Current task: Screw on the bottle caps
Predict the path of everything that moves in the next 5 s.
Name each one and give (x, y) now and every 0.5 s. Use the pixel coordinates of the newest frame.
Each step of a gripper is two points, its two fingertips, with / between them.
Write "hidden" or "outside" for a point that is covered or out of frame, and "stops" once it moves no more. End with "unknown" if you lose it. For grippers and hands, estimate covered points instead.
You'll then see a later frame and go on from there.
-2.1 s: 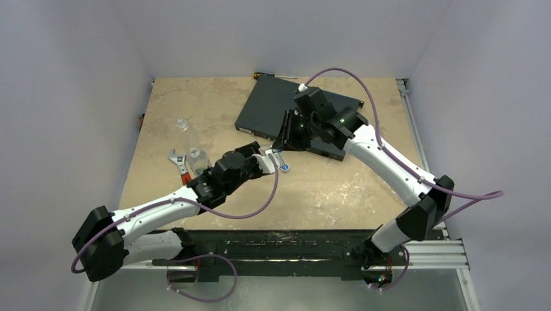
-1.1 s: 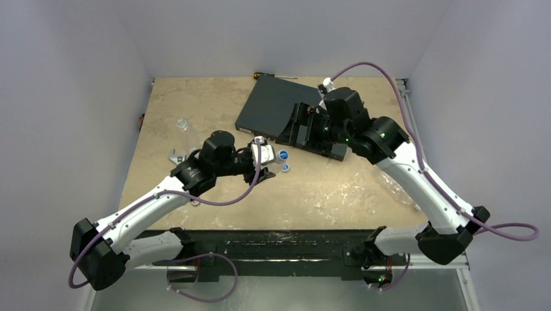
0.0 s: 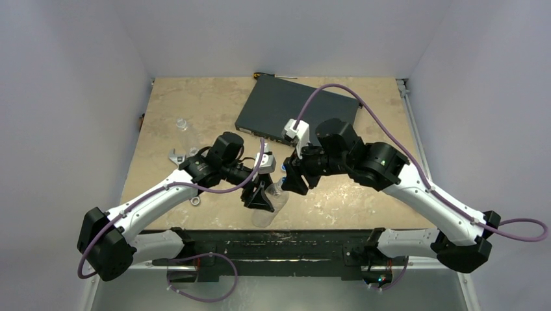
clear unlabeled plastic bottle: (270, 206) (269, 200) (265, 184) (262, 174) (262, 177) (265, 185) (269, 193) (270, 199) (268, 203) (268, 192) (268, 158)
blue and white bottle cap: (285, 183) (284, 179) (280, 169) (277, 163) (278, 165) (282, 171) (286, 176) (288, 180) (287, 181) (286, 174) (283, 146)
robot's left gripper: (277, 197)/(275, 209) (276, 195)/(275, 207) (264, 171)/(269, 184) (256, 169)/(263, 181) (255, 165)/(261, 177) (270, 157)/(277, 170) (274, 180)/(276, 192) (276, 194)/(275, 206) (276, 195)/(275, 207) (273, 181)/(275, 193) (264, 153)/(272, 164)
robot's right gripper: (282, 186)/(289, 175) (282, 182)/(284, 179) (275, 165)/(279, 163) (274, 169)/(279, 169) (273, 164)/(277, 166) (268, 158)/(288, 167) (288, 162)/(308, 154) (286, 186)/(293, 172) (284, 186)/(287, 178) (281, 174)/(285, 170) (276, 149)/(281, 149)

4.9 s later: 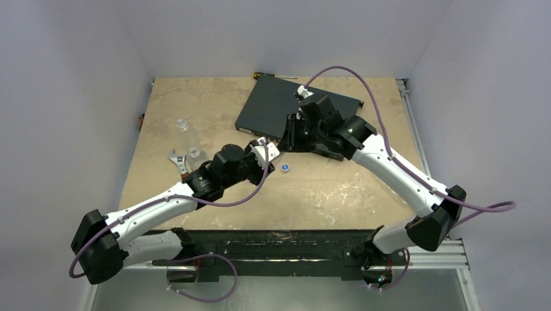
clear unlabeled plastic bottle: (268, 159) (269, 155) (271, 171) (270, 195) (270, 199) (270, 201) (268, 172) (262, 158) (269, 165) (270, 191) (268, 201)
blue and white bottle cap: (283, 147) (284, 142) (285, 154) (284, 171) (284, 175) (284, 178) (281, 152) (275, 145) (283, 150) (284, 169) (283, 177)
robot's left gripper: (266, 156)/(274, 167) (261, 148)/(270, 158) (271, 160)/(275, 173) (278, 187)/(277, 198) (278, 189)/(276, 200) (278, 191)/(275, 202) (269, 162)/(275, 174) (256, 156)/(266, 166) (267, 156)/(273, 168) (276, 187)/(276, 198) (275, 193)/(274, 204)
robot's right gripper: (278, 151)/(283, 151) (268, 140)/(280, 143) (286, 132)/(310, 131) (282, 180)/(293, 167) (279, 181)/(286, 170) (279, 179)/(283, 173) (273, 153)/(280, 151) (268, 148)/(275, 150) (281, 126)/(304, 129) (279, 177)/(292, 163) (279, 181)/(284, 173)

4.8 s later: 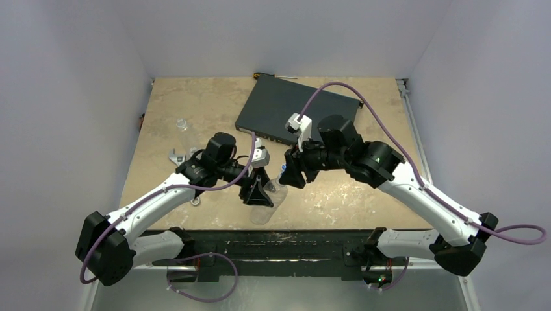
clear unlabeled plastic bottle: (269, 203) (268, 197) (264, 181) (257, 151) (263, 159) (269, 184) (270, 198) (269, 189) (267, 177) (267, 168) (266, 164)
blue and white bottle cap: (283, 179) (282, 175) (278, 162) (271, 137) (276, 142) (282, 161) (283, 172) (281, 167) (280, 157) (278, 149) (277, 145)
robot's left gripper: (275, 193)/(274, 204) (275, 195)/(274, 205) (265, 169)/(270, 180) (250, 153)/(260, 163) (258, 147)/(266, 158) (276, 184)/(276, 194) (277, 190)/(275, 201) (277, 187)/(275, 198) (263, 157)/(271, 168) (259, 145)/(269, 156) (272, 162)/(275, 174)
robot's right gripper: (280, 180)/(287, 170) (279, 181)/(283, 176) (273, 159)/(279, 156) (263, 142)/(269, 143) (281, 120)/(303, 124) (283, 169)/(294, 157) (280, 179)/(285, 169) (280, 177)/(283, 172) (271, 149)/(277, 149) (258, 137)/(277, 141) (290, 142)/(309, 134)

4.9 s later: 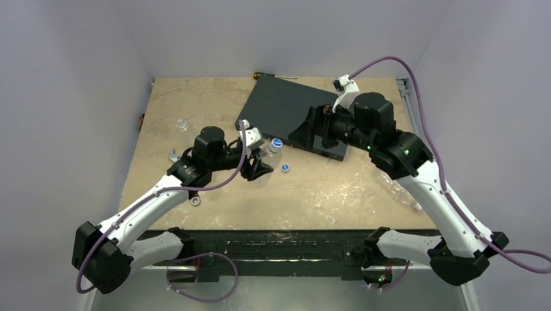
clear unlabeled plastic bottle: (266, 161) (269, 185) (270, 194) (266, 172) (258, 152) (261, 161) (266, 179) (269, 192) (269, 193) (269, 193) (268, 177)
blue and white bottle cap: (276, 143) (281, 161) (282, 170) (278, 151) (271, 135) (273, 142) (278, 155) (281, 167) (281, 168) (281, 168) (280, 154)
robot's left gripper: (268, 157)/(273, 168) (278, 184)/(276, 195) (277, 186)/(275, 197) (267, 161)/(273, 171) (253, 151)/(262, 161) (261, 146)/(268, 156) (277, 178)/(276, 189) (277, 183)/(274, 193) (276, 184)/(274, 194) (277, 183)/(274, 194) (272, 167)/(275, 178)
robot's right gripper: (289, 135)/(310, 130) (280, 171)/(290, 159) (279, 172)/(282, 168) (272, 150)/(277, 149) (263, 143)/(270, 144) (281, 132)/(302, 130) (286, 165)/(296, 153) (276, 172)/(283, 162) (277, 170)/(281, 163) (278, 170)/(281, 165) (275, 156)/(280, 153)

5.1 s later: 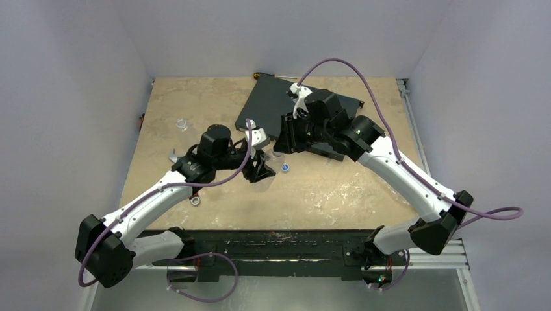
clear unlabeled plastic bottle: (268, 170) (266, 153) (271, 158) (279, 158) (319, 146) (350, 137) (370, 132) stops
blue and white bottle cap: (280, 149) (279, 135) (282, 139) (283, 142) hidden hidden hidden hidden hidden hidden hidden
robot's left gripper: (271, 160)/(276, 171) (271, 148)/(278, 159) (274, 150)/(280, 162) (274, 151)/(280, 162) (264, 142)/(279, 160) (258, 138)/(275, 155) (255, 140)/(272, 156) (255, 140)/(272, 156) (255, 140)/(272, 156) (253, 139)/(271, 154) (194, 133)/(222, 132)
robot's right gripper: (274, 149)/(280, 147) (273, 150)/(287, 148) (275, 139)/(289, 138) (277, 141)/(283, 141) (315, 129)/(323, 130) (374, 115)/(381, 118) (376, 112)/(383, 114) (371, 113)/(382, 117) (369, 112)/(385, 119) (368, 113)/(393, 123) (330, 126)/(356, 131)

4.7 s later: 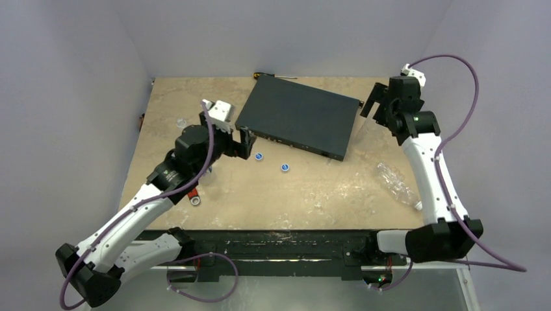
labeled plastic water bottle: (200, 164) hidden hidden (205, 162) (234, 150) (264, 151) (269, 144) (270, 135) (270, 132) (267, 133) (259, 130)
robot's left gripper: (231, 127)/(255, 136) (184, 155)/(212, 151) (187, 167)/(213, 160) (194, 166)/(210, 159) (228, 149)/(240, 150) (265, 153)/(273, 159) (269, 147)/(277, 152) (266, 143)/(280, 152) (268, 133)/(279, 146) (269, 136)/(278, 146) (253, 126)/(267, 138)
robot's right gripper: (367, 110)/(393, 121) (308, 135)/(334, 137) (294, 141)/(319, 141) (291, 150)/(315, 149) (282, 156)/(303, 151) (268, 171)/(284, 156) (266, 175)/(282, 163) (262, 169)/(271, 162) (262, 168)/(268, 161) (261, 169)/(272, 160) (278, 166)/(298, 162)

